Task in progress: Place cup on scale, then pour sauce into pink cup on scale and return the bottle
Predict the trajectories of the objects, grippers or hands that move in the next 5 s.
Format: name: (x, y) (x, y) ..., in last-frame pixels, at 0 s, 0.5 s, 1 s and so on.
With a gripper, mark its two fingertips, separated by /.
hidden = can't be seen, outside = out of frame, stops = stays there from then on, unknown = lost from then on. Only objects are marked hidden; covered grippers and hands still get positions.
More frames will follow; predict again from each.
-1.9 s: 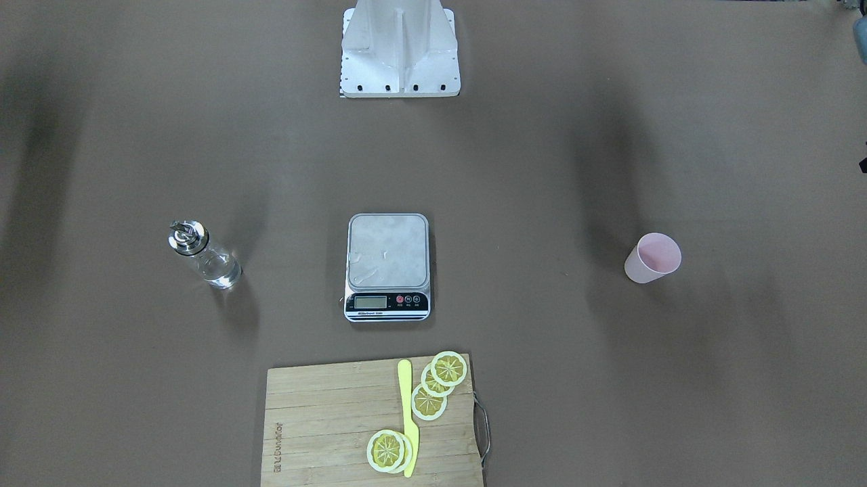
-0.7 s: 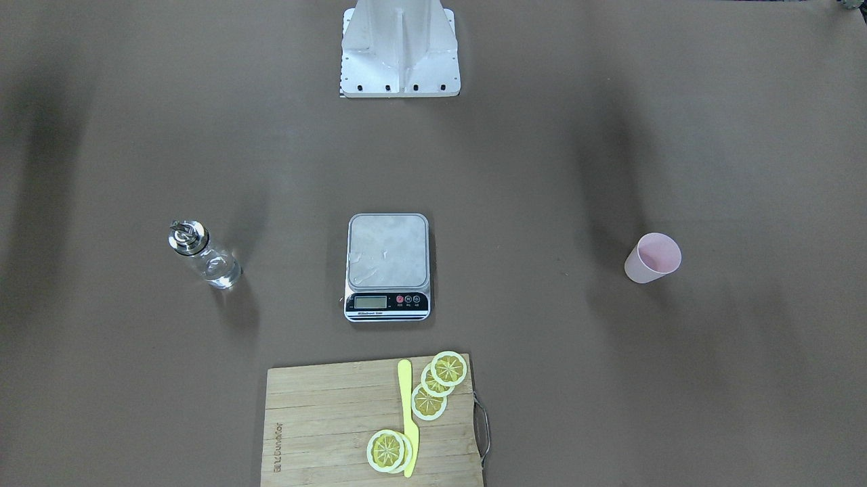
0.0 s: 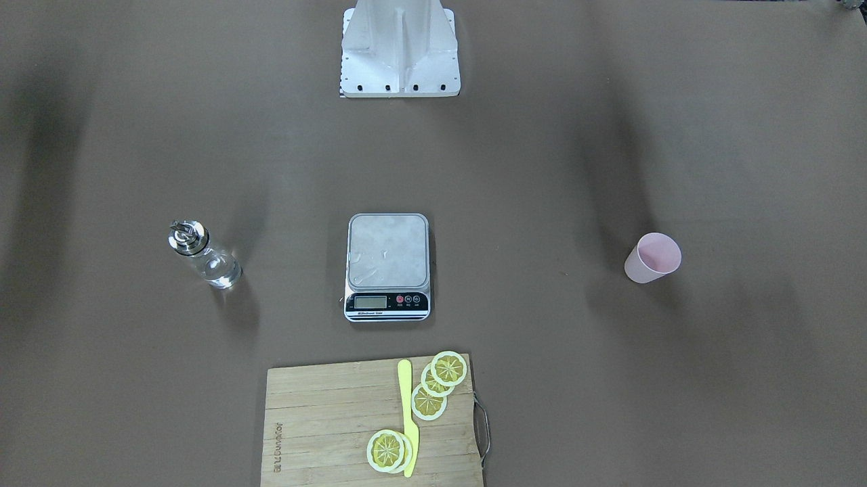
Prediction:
robot's left gripper: outside outside outside outside outside outside (805, 222)/(758, 223) (722, 259)/(680, 262) (691, 259)/(654, 262) (679, 255)/(656, 257) (670, 244)/(664, 244)

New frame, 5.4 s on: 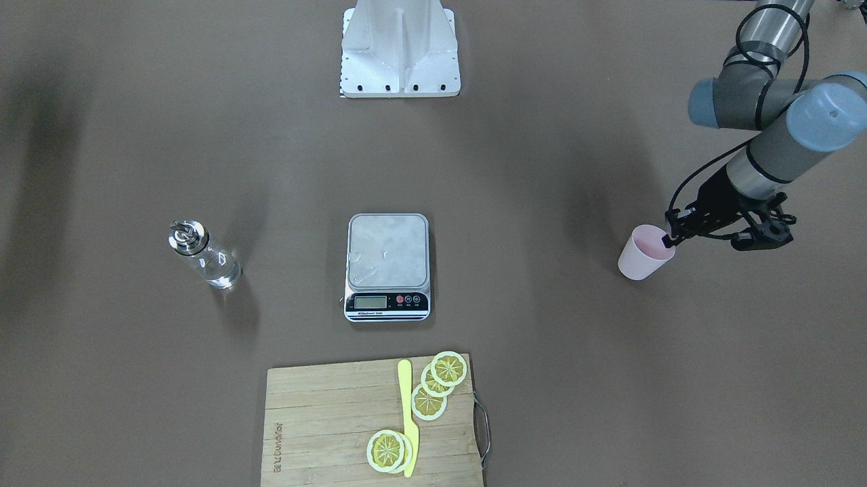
pink cup: (646, 252) (620, 244) (563, 234) (488, 223) (452, 228) (416, 233) (389, 237) stops
robot's left gripper: (667, 244)/(665, 244) (650, 233)/(648, 233) (587, 225)/(586, 226) (509, 209)/(508, 210) (457, 211)/(455, 212) (417, 212)/(416, 213) (410, 221)/(408, 221) (409, 225)/(407, 226) (428, 210)/(386, 226) (478, 199)/(430, 215) (520, 202)/(472, 216)
robot's right gripper: outside outside outside outside outside (48, 174)/outside (82, 179)/(17, 201) (103, 178)/(41, 202) (106, 175)/(44, 199) (160, 168)/(103, 191) (208, 166)/(154, 185)

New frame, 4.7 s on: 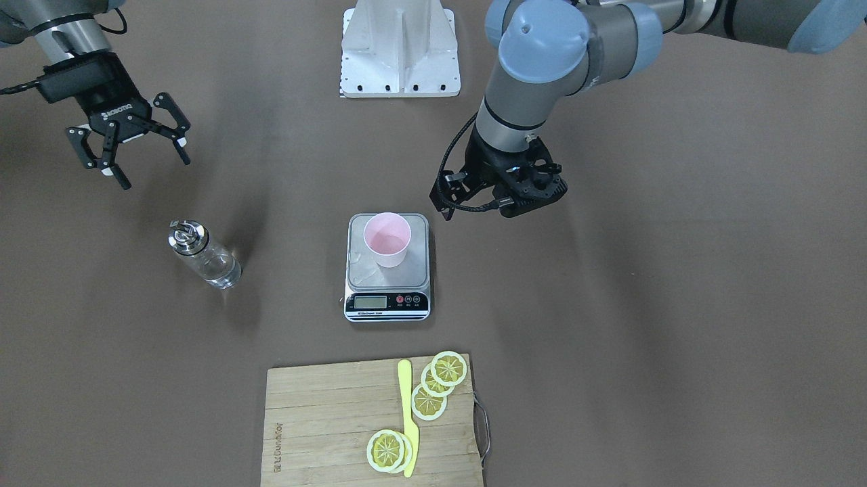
robot's left gripper: (496, 200)/(448, 216) (534, 201)/(484, 213) (549, 204)/(500, 215) (552, 206)/(502, 218) (590, 220)/(538, 228) (673, 238)/(617, 241) (693, 240)/(635, 243) (695, 240)/(637, 243) (694, 240)/(637, 243) (695, 240)/(637, 243) (705, 241)/(647, 244)
robot's right gripper: (188, 165)/(133, 187) (210, 172)/(156, 189) (229, 203)/(177, 221) (231, 212)/(179, 230) (221, 223)/(166, 240) (224, 239)/(169, 256) (230, 249)/(175, 267) (233, 258)/(182, 275) (222, 267)/(185, 281) (216, 276)/(177, 292) (227, 268)/(181, 282)

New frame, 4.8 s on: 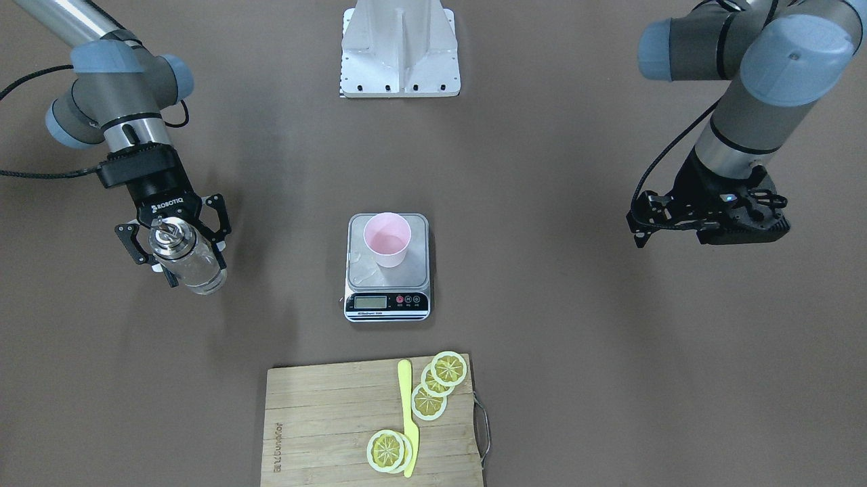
clear glass bottle with metal spout: (190, 257) (204, 248) (220, 239) (240, 232) (248, 232) (249, 235) (260, 236) (275, 236) (285, 238) (287, 243) (290, 247)
robot's left gripper: (698, 240)/(640, 243) (720, 242)/(662, 247) (730, 242)/(673, 249) (732, 244)/(675, 251) (733, 247)/(677, 255) (735, 248)/(680, 257) (737, 250)/(682, 259) (742, 253)/(687, 264) (746, 258)/(691, 269) stops
robot's right gripper: (220, 271)/(177, 287) (232, 266)/(183, 277) (237, 263)/(191, 271) (252, 257)/(212, 260) (258, 250)/(225, 249) (252, 256)/(225, 255) (258, 261)/(237, 259) (276, 260)/(260, 257) (277, 257)/(267, 254) (277, 262)/(269, 259) (278, 270)/(273, 267)

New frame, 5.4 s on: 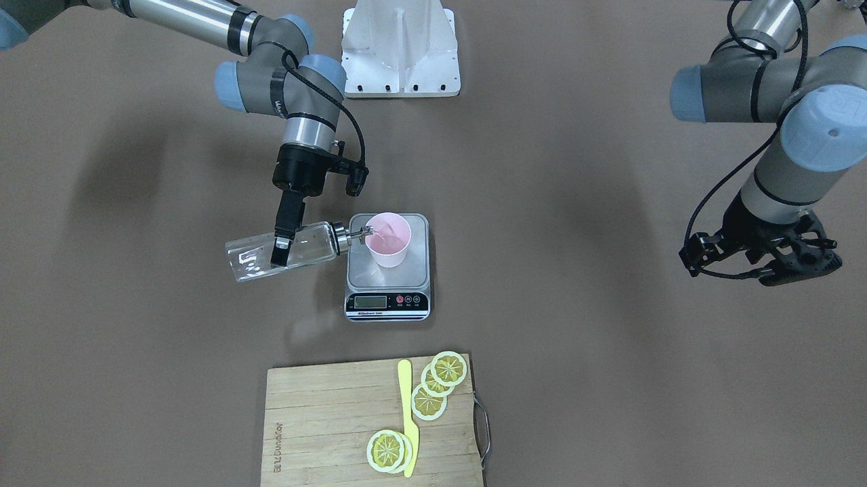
clear glass bottle with metal spout: (291, 250) (292, 250) (293, 249) (289, 249) (271, 249) (252, 252) (230, 260) (211, 267) (207, 269) (203, 272) (201, 273)
robot's right gripper: (277, 271)/(275, 268) (273, 271)/(275, 269) (281, 271)/(276, 267) (289, 272)/(275, 269) (277, 276)/(251, 274) (269, 272)/(230, 273) (253, 276)/(209, 280) (235, 287)/(192, 293) (225, 291)/(183, 296) stops

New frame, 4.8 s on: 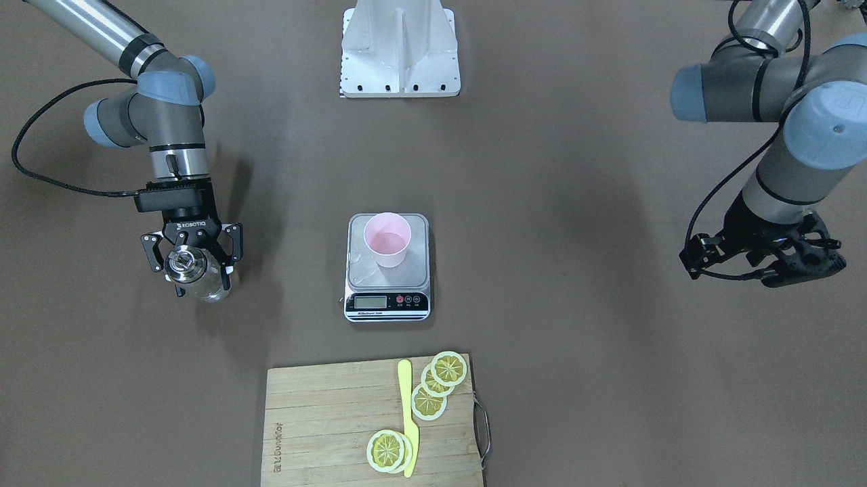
robot's left gripper: (748, 262)/(693, 274) (748, 262)/(693, 274) (748, 263)/(693, 274) (747, 263)/(692, 274) (750, 263)/(694, 274) (794, 267)/(735, 278) outside outside outside outside outside
robot's right gripper: (224, 289)/(184, 294) (226, 289)/(185, 294) (235, 282)/(180, 289) (220, 245)/(165, 253) (197, 193)/(141, 203) (146, 156)/(86, 174) (19, 196)/outside outside outside outside outside

